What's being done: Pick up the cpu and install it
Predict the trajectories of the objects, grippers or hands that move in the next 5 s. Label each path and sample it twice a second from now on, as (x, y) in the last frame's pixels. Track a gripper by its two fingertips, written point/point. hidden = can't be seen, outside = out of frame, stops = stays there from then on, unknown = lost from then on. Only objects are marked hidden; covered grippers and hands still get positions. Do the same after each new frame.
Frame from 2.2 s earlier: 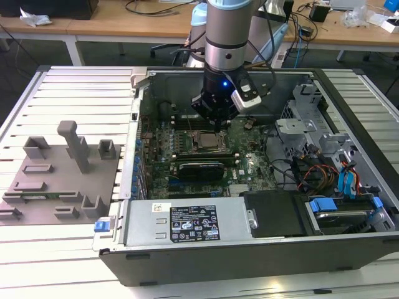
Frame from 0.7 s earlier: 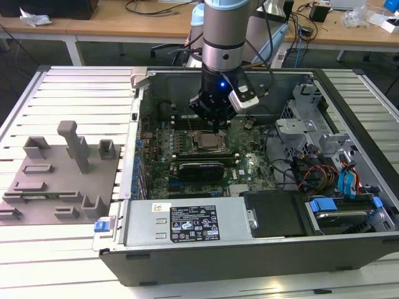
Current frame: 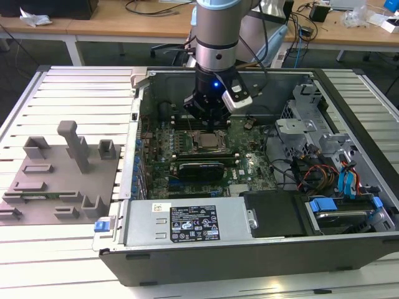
gripper: (209, 131)/(209, 131) (208, 132)/(207, 132) (205, 132)/(205, 132) (203, 134)/(203, 134) (202, 135)/(202, 135) (202, 135)/(202, 135) (202, 135)/(202, 135) (201, 135)/(201, 135) (200, 135)/(200, 135) (198, 136)/(198, 136) (198, 137)/(198, 137)

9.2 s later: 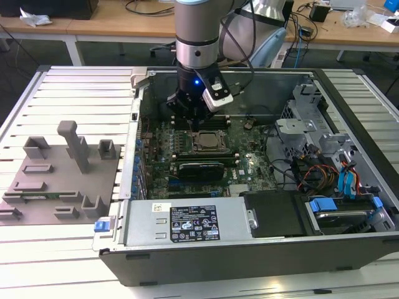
gripper: (196, 131)/(196, 131) (196, 131)/(196, 131) (204, 131)/(204, 131) (210, 131)/(210, 131) (212, 132)/(212, 132) (212, 131)/(212, 131) (212, 130)/(212, 130) (212, 130)/(212, 130) (212, 129)/(212, 129) (212, 127)/(212, 127) (213, 124)/(213, 124)

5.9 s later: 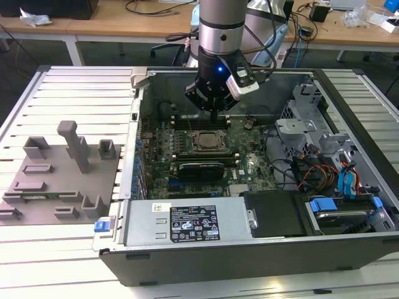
gripper: (213, 123)/(213, 123) (211, 123)/(211, 123) (209, 123)/(209, 123) (208, 123)/(208, 123) (207, 123)/(206, 123) (203, 123)/(203, 123) (196, 123)/(195, 123) (180, 123)/(180, 123) (180, 116)/(180, 116) stops

